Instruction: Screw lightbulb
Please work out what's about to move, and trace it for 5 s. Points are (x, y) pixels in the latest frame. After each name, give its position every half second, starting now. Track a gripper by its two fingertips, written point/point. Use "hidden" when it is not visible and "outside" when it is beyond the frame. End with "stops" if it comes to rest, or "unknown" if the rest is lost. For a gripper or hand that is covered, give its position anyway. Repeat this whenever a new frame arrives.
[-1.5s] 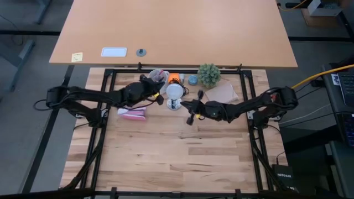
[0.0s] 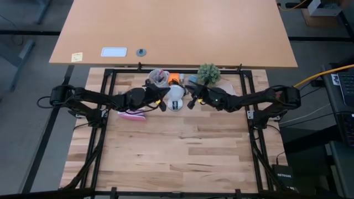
robot's left gripper: (171, 89)/(171, 89) (166, 80)/(166, 80) (167, 85)/(167, 85) (168, 91)/(168, 91) (171, 100)/(171, 100) (172, 90)/(172, 90) (170, 84)/(170, 84) (167, 82)/(167, 82) (166, 86)/(166, 86) (167, 91)/(167, 91) (170, 99)/(170, 99)
robot's right gripper: (185, 86)/(185, 86) (180, 105)/(180, 105) (180, 97)/(180, 97) (181, 93)/(181, 93) (182, 90)/(182, 90) (184, 90)/(184, 90) (183, 107)/(183, 107) (181, 105)/(181, 105) (180, 101)/(180, 101) (182, 95)/(182, 95) (184, 91)/(184, 90)

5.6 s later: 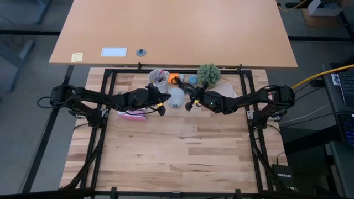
white light bulb: (175, 98) (177, 128) (178, 142) stops
robot's left gripper: (171, 96)/(171, 96) (172, 99)/(172, 99) (166, 146)/(166, 146) (170, 160)/(170, 160) (167, 141)/(167, 141) (136, 116)/(136, 116) (131, 99)/(131, 99) (135, 100)/(135, 100) (138, 104)/(138, 104) stops
robot's right gripper: (185, 89)/(185, 89) (182, 96)/(182, 96) (198, 133)/(198, 133) (192, 156)/(192, 156) (199, 135)/(199, 135) (228, 111)/(228, 111) (229, 98)/(229, 98) (218, 106)/(218, 106) (214, 106)/(214, 106) (212, 111)/(212, 111) (212, 111)/(212, 111)

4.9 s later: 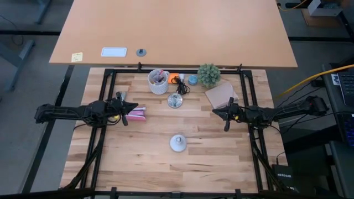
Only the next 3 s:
robot's right gripper: (212, 111)/(212, 111) (213, 111)/(213, 111) (216, 110)/(216, 110) (220, 107)/(220, 107) stops

